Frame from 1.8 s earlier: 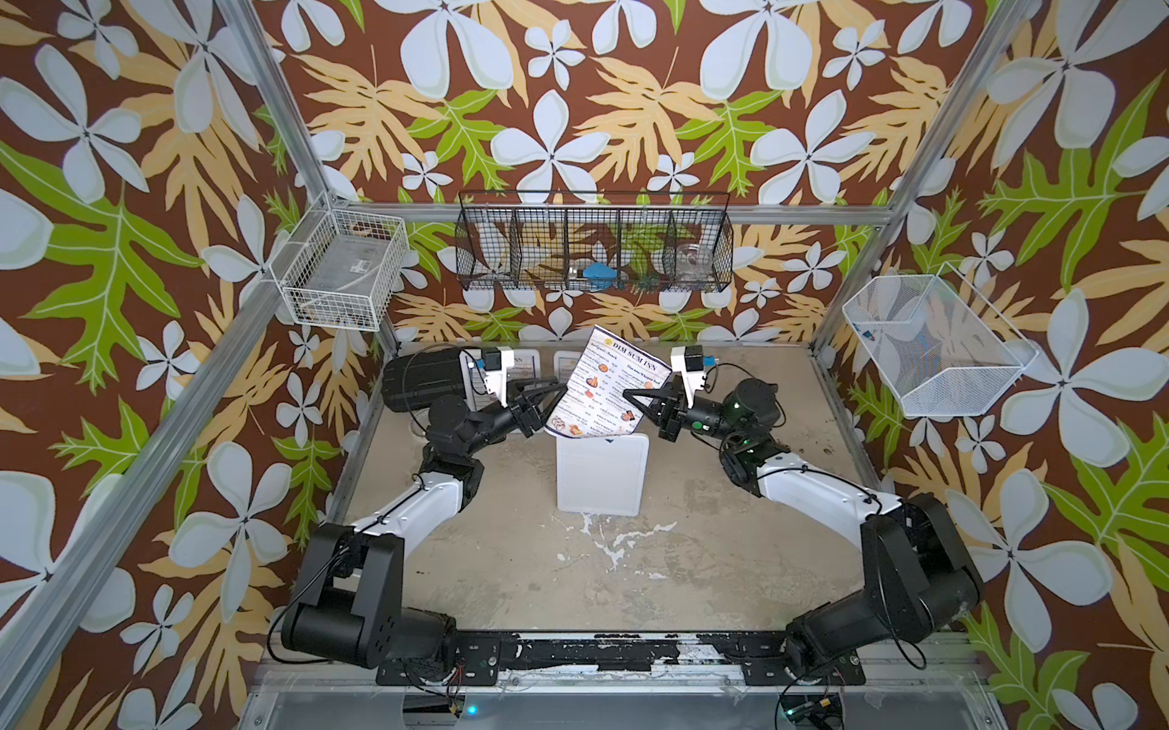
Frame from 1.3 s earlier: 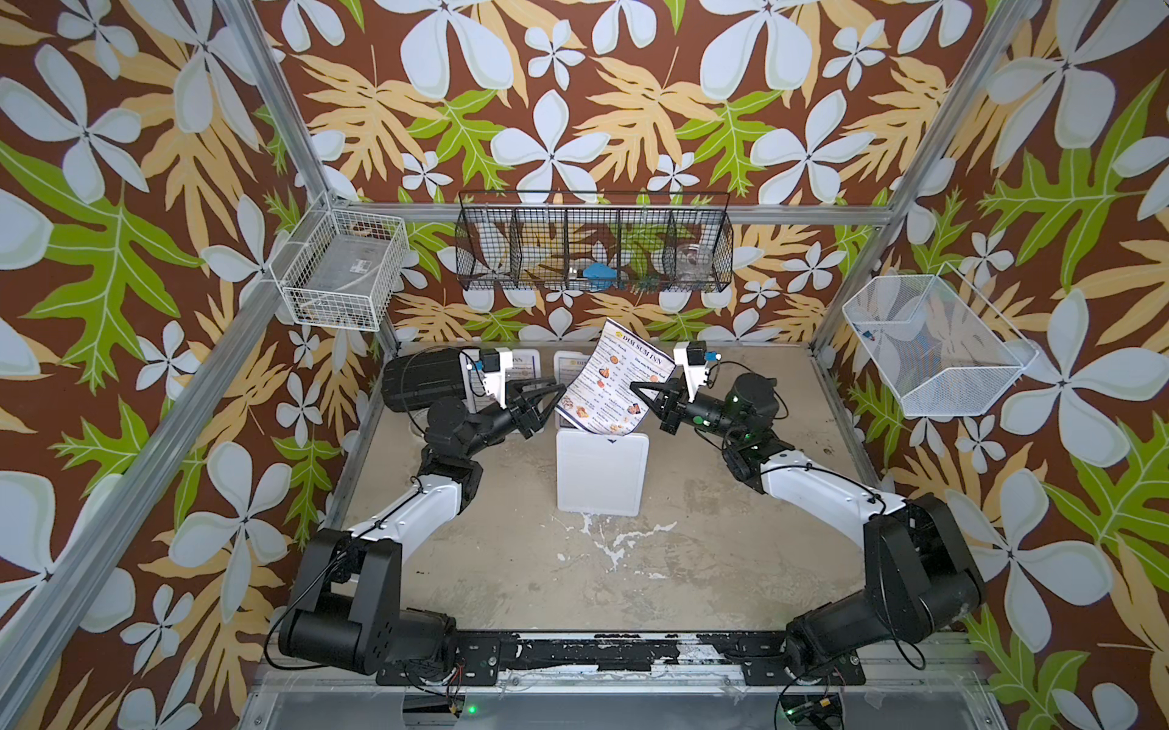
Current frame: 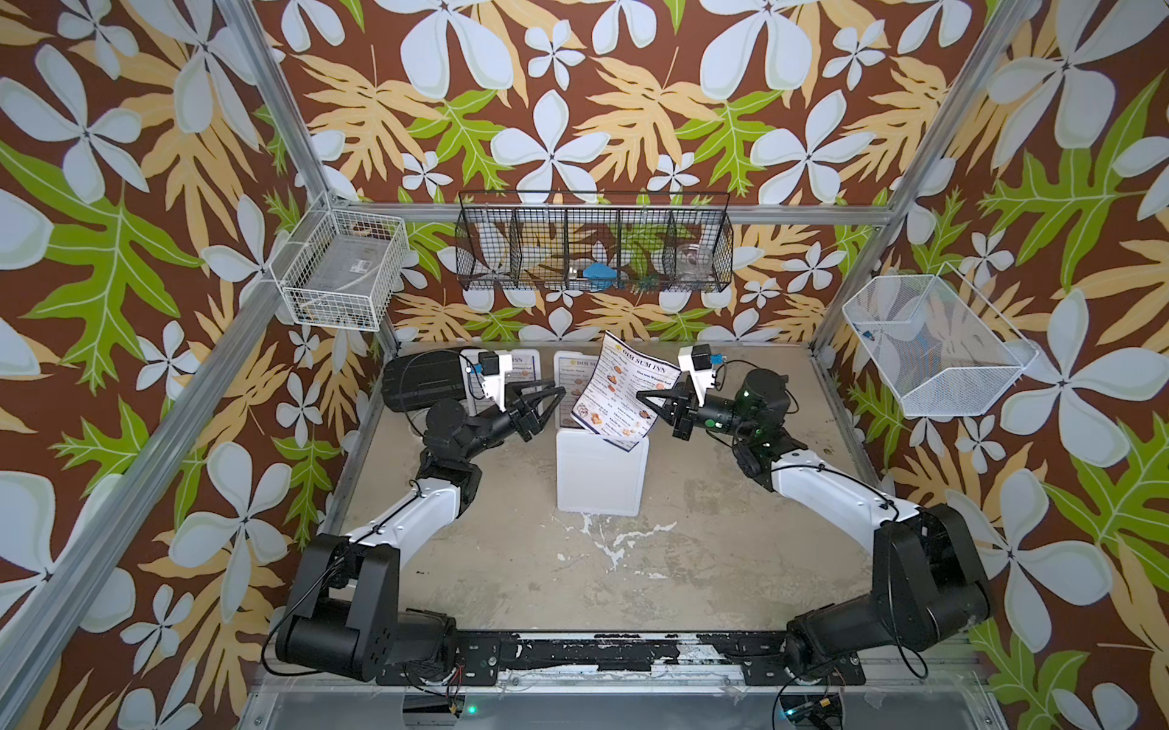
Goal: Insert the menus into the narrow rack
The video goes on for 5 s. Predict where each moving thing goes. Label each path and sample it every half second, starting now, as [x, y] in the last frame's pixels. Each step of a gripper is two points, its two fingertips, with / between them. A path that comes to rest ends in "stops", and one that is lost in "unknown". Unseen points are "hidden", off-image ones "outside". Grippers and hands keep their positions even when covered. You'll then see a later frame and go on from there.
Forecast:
robot's left gripper: [554, 382]/[564, 390] [555, 383]/[565, 392] [557, 385]/[567, 393] [557, 385]/[567, 394] [558, 386]/[568, 395] [565, 394]/[574, 408] [576, 403]/[582, 415] [576, 405]/[582, 415] [574, 401]/[582, 412] [580, 410]/[583, 415] [578, 418]/[581, 421]

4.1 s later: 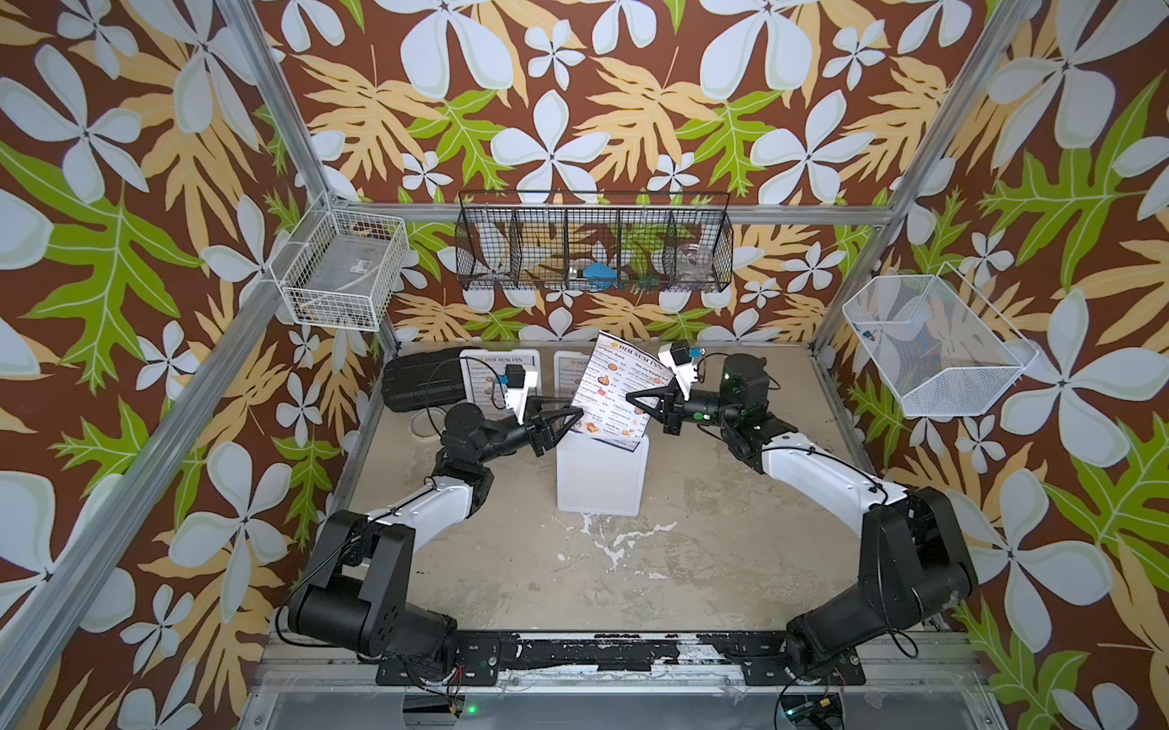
printed menu sheet: [619, 391] [620, 392] [621, 394] [616, 400] [610, 400] [607, 399] [607, 405] [607, 416] [605, 428] stops
robot's right gripper: [627, 397]/[627, 396] [627, 403]/[629, 398] [626, 397]/[627, 396] [617, 402]/[617, 402] [618, 396]/[619, 395] [612, 398]/[612, 397] [613, 404]/[616, 397] [616, 401]/[616, 400] [610, 417]/[610, 417] [614, 413]/[616, 404] [616, 405]/[616, 403]

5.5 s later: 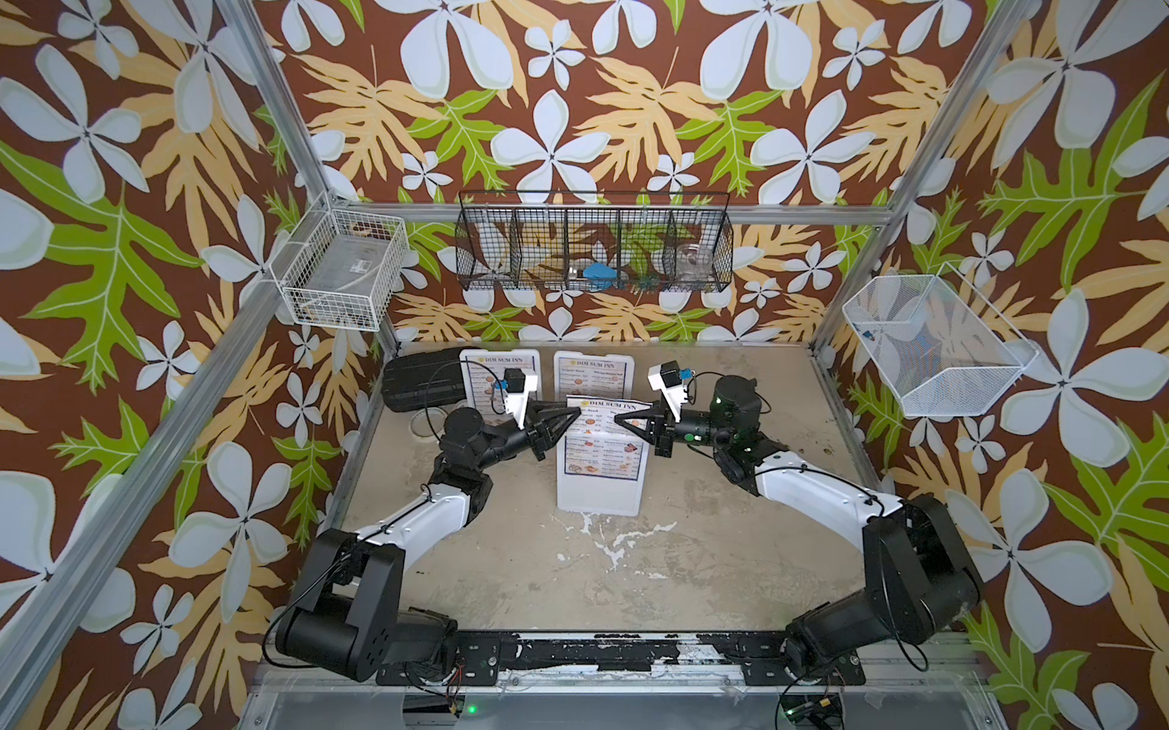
printed menu sheet: [605, 438] [605, 443] [605, 456] [606, 459] [605, 461] [602, 468] [599, 472] [599, 473] [601, 473] [604, 474] [621, 478]
robot's left gripper: [575, 405]/[580, 410] [576, 416]/[577, 416] [575, 406]/[580, 413] [577, 417]/[578, 418] [561, 408]/[578, 426] [524, 425]/[552, 439] [520, 440]/[548, 450] [533, 442]/[557, 452] [546, 451]/[566, 462] [559, 459]/[577, 470] [581, 464]/[594, 473]
robot's right gripper: [615, 419]/[615, 418] [615, 407]/[616, 403] [614, 420]/[615, 419] [616, 415]/[618, 409] [615, 399]/[620, 393] [601, 412]/[608, 407] [595, 421]/[603, 414] [576, 422]/[585, 415] [600, 431]/[618, 417] [648, 486]/[684, 465] [643, 484]/[678, 468]

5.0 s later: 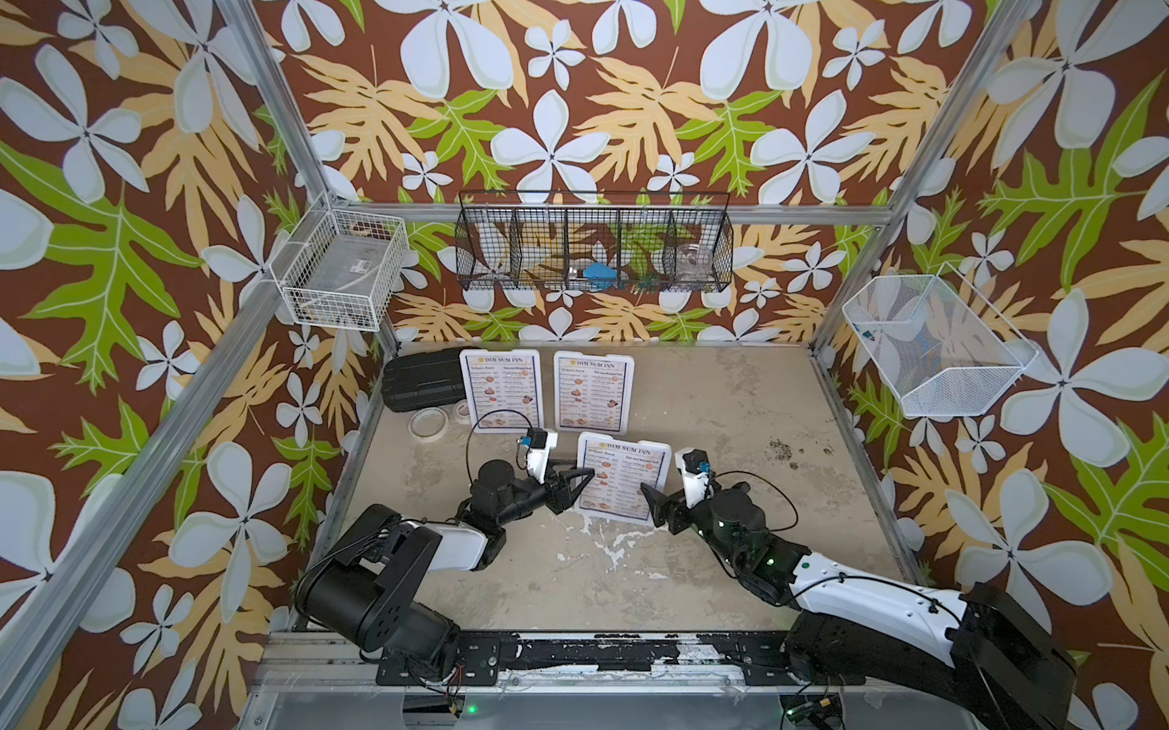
printed menu sheet: [621, 478] [647, 471] [672, 449] [690, 436] [694, 434] [694, 434] [694, 434] [693, 429] [689, 417] [685, 405] [683, 399]
white menu holder: [621, 480] [647, 473] [672, 451] [690, 438] [694, 436] [694, 436] [694, 436] [693, 431] [689, 419] [685, 407] [683, 401]
robot's left gripper: [581, 464]/[594, 473] [622, 457]/[633, 466] [653, 440]/[664, 448] [674, 435]/[685, 442] [663, 426]/[690, 440] [598, 439]/[633, 458] [482, 468]/[530, 468] [490, 462]/[538, 462] [488, 463]/[536, 463] [486, 465]/[534, 464] [478, 465]/[527, 461]
robot's right gripper: [643, 484]/[678, 468] [675, 472]/[709, 466] [700, 466]/[732, 467] [703, 469]/[735, 470] [701, 472]/[733, 472] [693, 473]/[724, 473] [688, 475]/[718, 474] [683, 469]/[713, 471] [680, 448]/[710, 452] [677, 435]/[706, 440] [676, 427]/[703, 434]

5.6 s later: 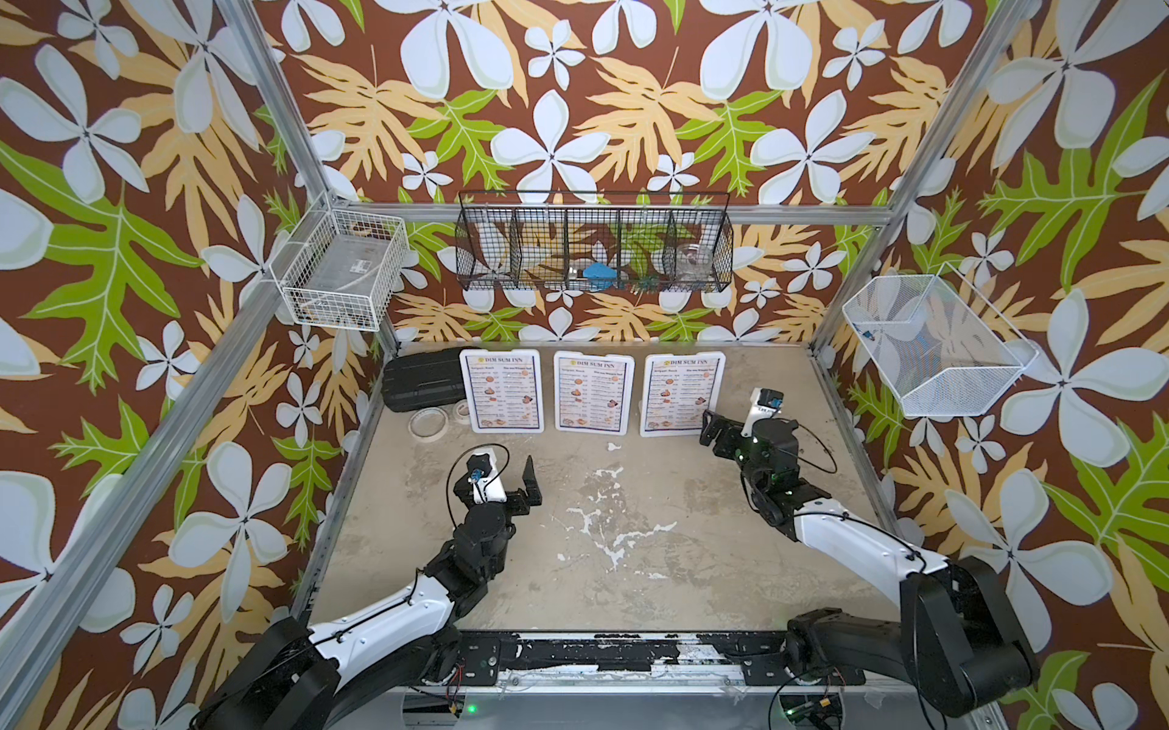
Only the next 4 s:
robot's left gripper: [481, 462]/[529, 458] [479, 439]/[528, 431] [448, 436]/[494, 422] [424, 464]/[471, 450] [427, 456]/[473, 445] stops
robot's right gripper: [707, 412]/[747, 423] [734, 398]/[775, 416] [739, 404]/[788, 412] [741, 437]/[788, 444] [751, 439]/[799, 446] [753, 443]/[801, 450] [753, 443]/[800, 449] [762, 448]/[811, 457] [757, 440]/[805, 448]

